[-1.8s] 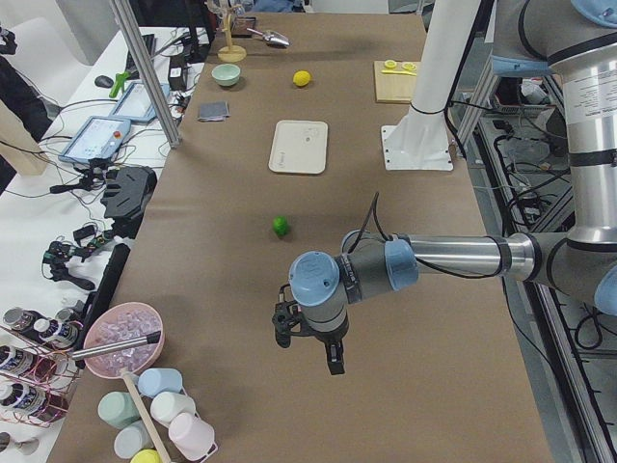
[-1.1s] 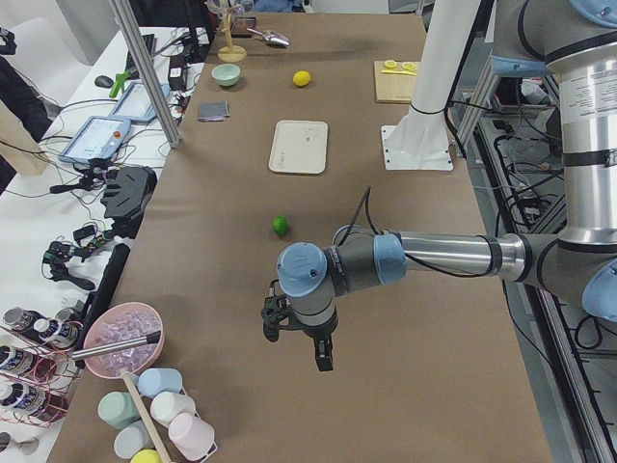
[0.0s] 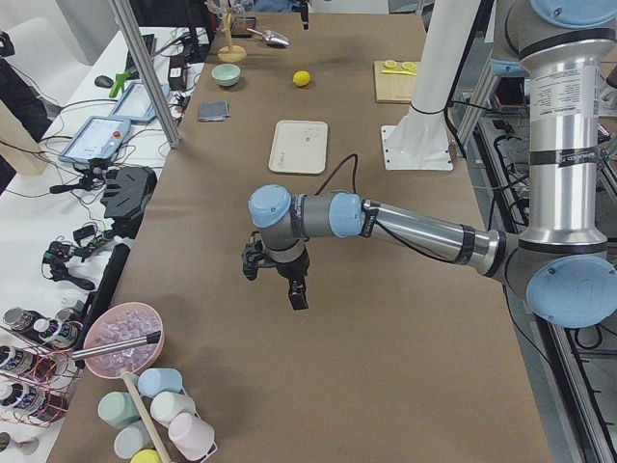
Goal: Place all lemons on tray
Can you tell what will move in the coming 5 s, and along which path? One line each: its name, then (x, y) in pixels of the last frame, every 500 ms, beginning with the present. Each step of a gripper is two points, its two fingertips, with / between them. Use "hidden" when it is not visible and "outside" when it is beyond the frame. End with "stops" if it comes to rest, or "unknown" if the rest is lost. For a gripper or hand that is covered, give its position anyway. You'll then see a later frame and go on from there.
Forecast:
green lime: hidden hidden (281, 226) (281, 226) (281, 226) (281, 226) (281, 226) (280, 225) (279, 219) (279, 214) (277, 207)
robot's left gripper: (304, 306)/(304, 276) (290, 264)/(290, 239) (284, 236)/(283, 214) (281, 223)/(281, 202) (280, 225)/(280, 204) (276, 232)/(277, 211) (277, 233)/(278, 213) (279, 233)/(279, 214) (280, 231)/(280, 216) (280, 226)/(280, 211) (276, 216)/(276, 201)
robot's right gripper: (306, 29)/(306, 23) (306, 44)/(305, 37) (304, 56)/(301, 48) (299, 68)/(295, 60) (298, 75)/(294, 68) (300, 79)/(295, 71) (302, 82)/(297, 74) (301, 82)/(297, 74) (301, 81)/(298, 75) (303, 75)/(297, 71) (302, 82)/(294, 79)

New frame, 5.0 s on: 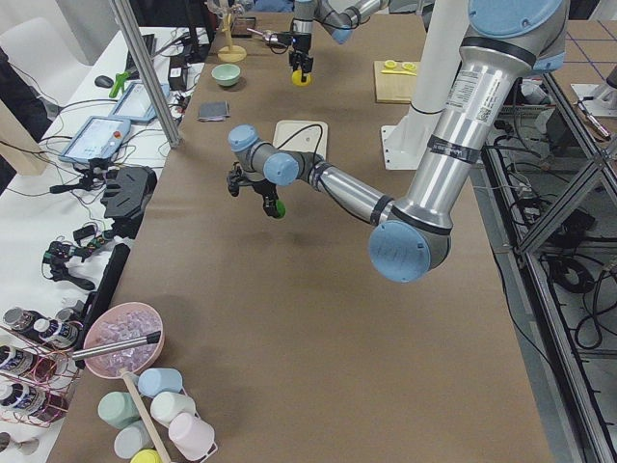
green lime: (278, 208) (273, 192) (269, 176) (270, 162) (275, 152) (280, 142) (285, 144) (290, 147) (295, 149) (297, 152) (299, 154)
yellow lemon: (302, 78) hidden hidden hidden hidden (300, 125) stops
robot's left gripper: (277, 217)/(276, 202) (273, 206)/(272, 191) (267, 184)/(266, 169) (267, 166)/(265, 152) (277, 154)/(275, 141) (280, 148)/(277, 137) (282, 152)/(279, 142) (289, 156)/(286, 146) (298, 155)/(293, 146) (302, 157)/(297, 147) (301, 155)/(295, 142)
robot's right gripper: (302, 82)/(294, 78) (299, 91)/(290, 86) (299, 103)/(290, 98) (301, 114)/(291, 109) (304, 120)/(294, 114) (303, 116)/(289, 109) (292, 105)/(279, 97) (289, 87)/(280, 80) (294, 69)/(288, 64) (301, 54)/(299, 46) (309, 45)/(309, 36)

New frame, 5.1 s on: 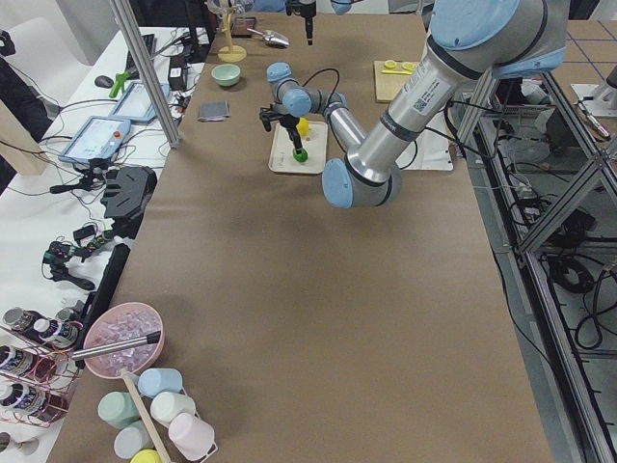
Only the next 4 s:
robot's left gripper: (298, 155)/(292, 141) (285, 173)/(282, 157) (279, 211)/(278, 191) (280, 245)/(282, 222) (286, 271)/(289, 244) (301, 303)/(304, 272) (320, 327)/(320, 293) (328, 334)/(325, 298) (328, 333)/(325, 298)
robot's right gripper: (310, 44)/(310, 35) (311, 33)/(311, 23) (310, 23)/(312, 15) (310, 16)/(312, 7) (319, 14)/(321, 6) (322, 14)/(324, 6) (321, 13)/(323, 4) (318, 10)/(319, 1) (318, 10)/(319, 1)

